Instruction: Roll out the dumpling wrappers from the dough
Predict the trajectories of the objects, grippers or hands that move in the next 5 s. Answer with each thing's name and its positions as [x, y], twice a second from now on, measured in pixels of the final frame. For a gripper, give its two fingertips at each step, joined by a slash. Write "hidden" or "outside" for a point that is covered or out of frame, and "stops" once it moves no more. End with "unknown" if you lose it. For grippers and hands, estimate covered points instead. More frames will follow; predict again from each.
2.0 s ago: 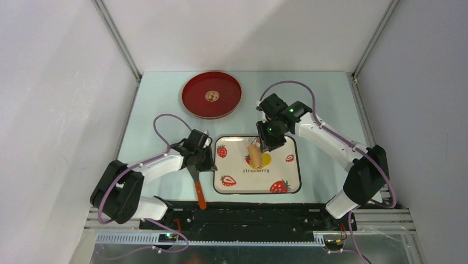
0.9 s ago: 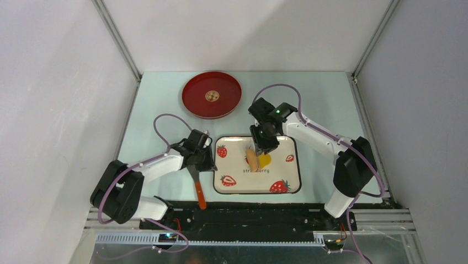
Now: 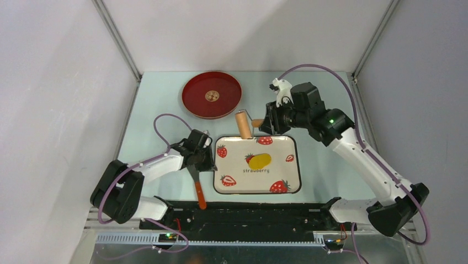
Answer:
wooden dough roller: [250, 124] [254, 139] [258, 154] hidden hidden hidden hidden [257, 149] hidden hidden hidden
robot's right gripper: [260, 128]/[265, 125] [272, 137]/[274, 130] [272, 153]/[271, 147] [265, 154]/[264, 148] [265, 158]/[263, 152] [265, 159]/[264, 153] [264, 158]/[263, 152] [267, 152]/[266, 146] [268, 159]/[268, 152] [267, 161]/[266, 154] [268, 164]/[266, 158]

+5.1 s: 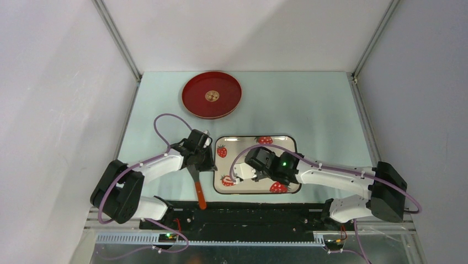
wooden dough roller: hidden hidden hidden hidden hidden hidden hidden hidden hidden [263, 173] [268, 162]
robot's right gripper: [268, 164]/[266, 158] [265, 164]/[263, 158] [265, 168]/[264, 162] [265, 167]/[264, 161] [264, 166]/[263, 160] [266, 171]/[265, 164] [264, 167]/[263, 161] [262, 167]/[262, 161] [265, 177]/[265, 170] [267, 176]/[267, 170] [275, 161]/[276, 155]

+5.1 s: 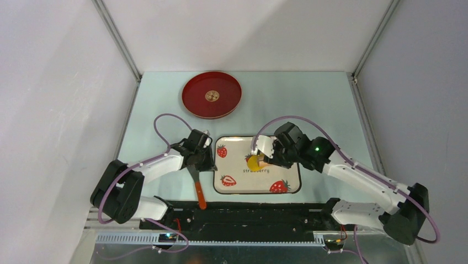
wooden dough roller: [269, 160] [268, 159] [264, 148] [264, 155] [264, 155] [263, 157] [264, 161] [264, 163] [268, 168] [274, 159] [260, 156]
robot's right gripper: [275, 161]/[276, 154] [271, 160]/[272, 154] [269, 151]/[270, 145] [268, 156]/[268, 150] [268, 159]/[268, 152] [268, 161]/[269, 155] [270, 166]/[270, 160] [271, 168]/[271, 161] [273, 173]/[273, 166] [282, 157]/[284, 151] [264, 157]/[265, 151]

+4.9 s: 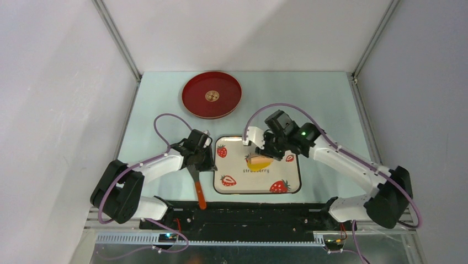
wooden dough roller: [263, 155] [254, 159] [253, 155] [253, 153] [252, 152] [272, 135] [309, 120] [316, 144] [319, 145] stops
robot's left gripper: [215, 169]/[215, 169] [215, 169]/[215, 169] [215, 169]/[215, 169] [215, 169]/[215, 169] [215, 169]/[215, 169] [215, 169]/[215, 169] [216, 168]/[216, 168] [219, 160]/[219, 160] [215, 161]/[222, 158] [208, 148]/[221, 143] [167, 153]/[175, 145]
robot's right gripper: [267, 156]/[268, 150] [256, 156]/[257, 150] [255, 154]/[255, 148] [251, 152]/[252, 147] [250, 150]/[251, 144] [267, 132]/[269, 127] [319, 115]/[324, 116] [326, 140]/[328, 145] [329, 137]/[338, 154] [339, 133]/[354, 149] [307, 134]/[325, 143]

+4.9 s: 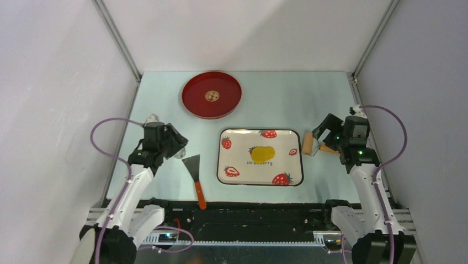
metal ring cutter: [178, 151] [178, 151] [179, 151] [180, 149] [215, 138] [253, 143] [266, 152] [263, 151] stops
robot's left gripper: [177, 147]/[186, 140] [169, 159]/[172, 155] [171, 157]/[175, 154] [174, 154]/[174, 154] [206, 136]/[206, 136] [255, 142]/[255, 142] [260, 150]/[260, 150] [257, 149]/[257, 149] stops
robot's right gripper: [314, 131]/[332, 141] [299, 139]/[317, 148] [301, 139]/[319, 148] [300, 140]/[318, 149] [299, 141]/[316, 150] [308, 141]/[324, 151] [303, 142]/[317, 152] [278, 146]/[285, 150] [267, 148]/[271, 150] stops

